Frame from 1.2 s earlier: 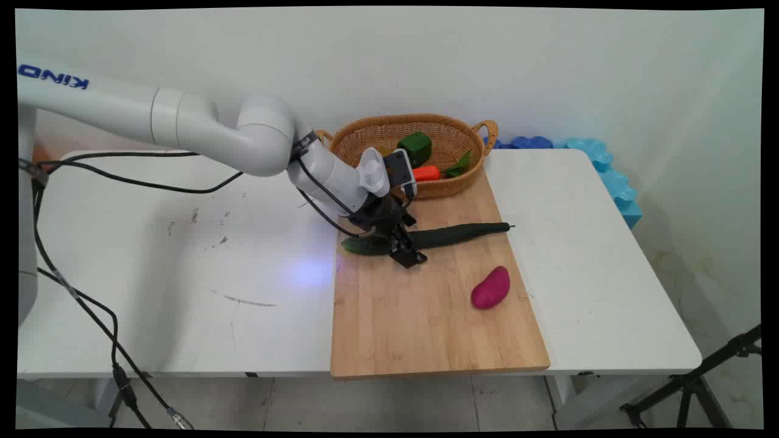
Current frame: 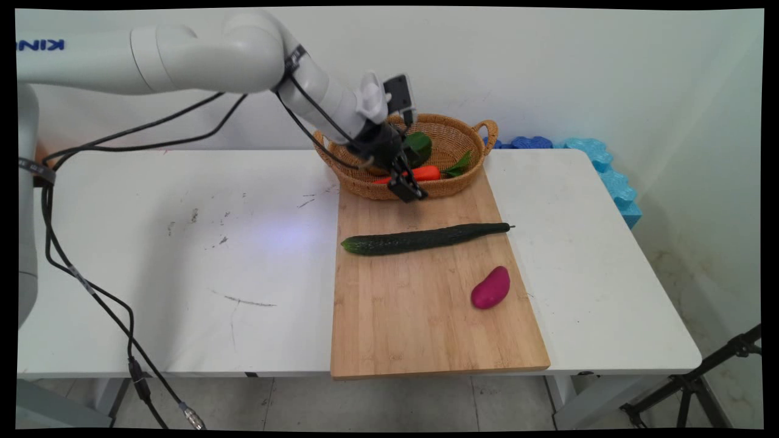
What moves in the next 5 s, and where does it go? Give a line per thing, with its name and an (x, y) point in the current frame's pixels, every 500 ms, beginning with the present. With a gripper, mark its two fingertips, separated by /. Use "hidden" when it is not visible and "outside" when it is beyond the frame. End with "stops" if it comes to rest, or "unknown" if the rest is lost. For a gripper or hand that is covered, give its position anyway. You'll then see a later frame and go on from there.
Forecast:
yellow-brown potato: (382, 161) (382, 161) (382, 161) (382, 160) (383, 159) (383, 155) (385, 145) (389, 141) (399, 179) (411, 214) (422, 249)
robot gripper: (424, 197)/(415, 156) (399, 170)/(395, 132) (384, 163)/(381, 128) (377, 166)/(374, 135) (381, 167)/(375, 140) (383, 166)/(376, 142) (385, 158)/(377, 133) (390, 155)/(380, 130) (398, 193)/(387, 168) (409, 230)/(398, 202) (420, 266)/(409, 235)

